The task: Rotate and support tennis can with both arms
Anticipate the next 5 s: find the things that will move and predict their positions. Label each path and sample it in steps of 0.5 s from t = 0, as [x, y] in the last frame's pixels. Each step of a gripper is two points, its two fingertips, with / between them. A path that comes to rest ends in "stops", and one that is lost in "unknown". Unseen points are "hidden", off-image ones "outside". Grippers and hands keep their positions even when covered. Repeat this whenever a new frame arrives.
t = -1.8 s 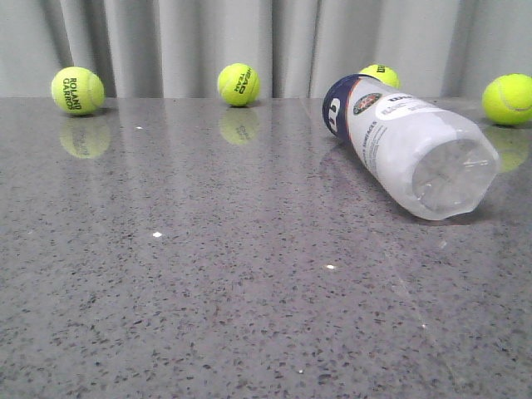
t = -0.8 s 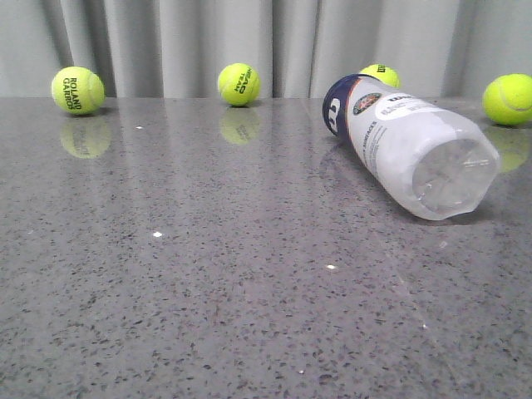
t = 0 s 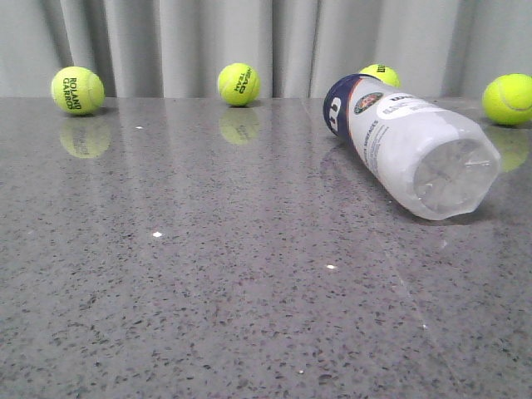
white and blue tennis can: [409, 144] [409, 144] [409, 144] [409, 144] [409, 144] [410, 144] [409, 143] [378, 94] [304, 65] [288, 79] [286, 103]
robot's right gripper: outside outside outside outside/[526, 0] [368, 47]/[431, 62] [342, 113]/[400, 124] [343, 120]/[394, 130] [300, 59]/[338, 61] [253, 56]/[255, 37] [256, 107]/[249, 85] [255, 140]/[247, 118]

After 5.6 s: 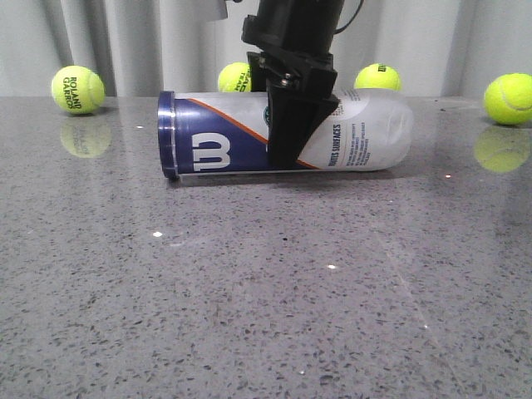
robot's right gripper: [253, 147]/[245, 120] [248, 98]/[242, 72] [251, 2]/outside outside outside outside outside outside outside outside outside

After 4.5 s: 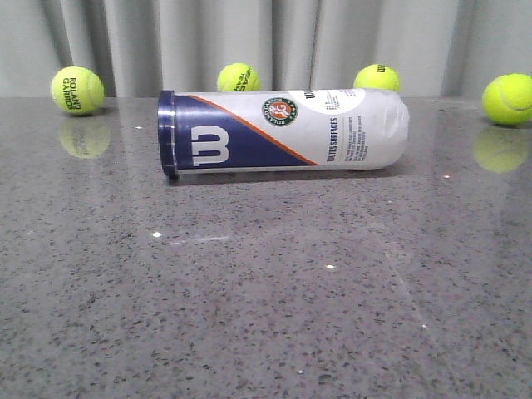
white and blue tennis can: [282, 131] [282, 131] [282, 131] [282, 131] [282, 131] [282, 131] [290, 126] [297, 117] [301, 70] [259, 18] [202, 11]
robot's left gripper: outside outside outside [44, 57]/[76, 15] [116, 112]/[148, 74] [177, 127]/[204, 87] [192, 114]/[206, 91] [207, 87]/[210, 81] [218, 55]/[221, 49] outside outside

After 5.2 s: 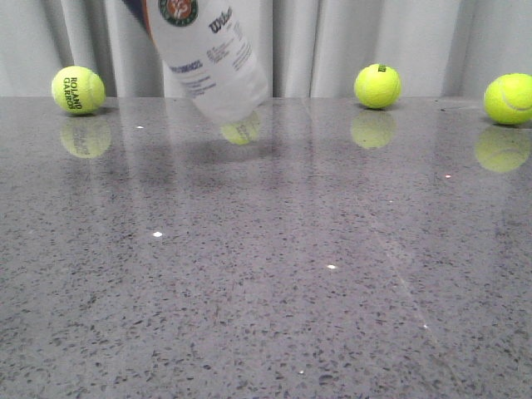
white and blue tennis can: [184, 17] [179, 29] [174, 42] [190, 44] [203, 45] stops

